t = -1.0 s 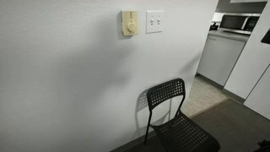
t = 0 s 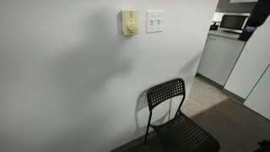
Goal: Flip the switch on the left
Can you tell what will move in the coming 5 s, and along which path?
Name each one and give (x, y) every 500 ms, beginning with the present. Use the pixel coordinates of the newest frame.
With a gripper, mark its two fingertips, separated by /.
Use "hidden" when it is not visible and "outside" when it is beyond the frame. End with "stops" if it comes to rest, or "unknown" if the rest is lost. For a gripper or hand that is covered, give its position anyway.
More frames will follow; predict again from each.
gripper: (246, 31)/(243, 39) (225, 31)/(223, 39) (211, 22)/(207, 34) (199, 22)/(196, 35) (186, 17)/(185, 31) (158, 17)/(162, 31) (151, 19)/(158, 32) (151, 22)/(157, 35) (150, 19)/(155, 33) (152, 16)/(157, 30) (154, 17)/(158, 31)

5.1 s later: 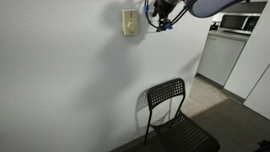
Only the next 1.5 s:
gripper: (154, 17)/(158, 31) (155, 24)/(158, 37) (155, 25)/(159, 38) (165, 29)/(170, 41)

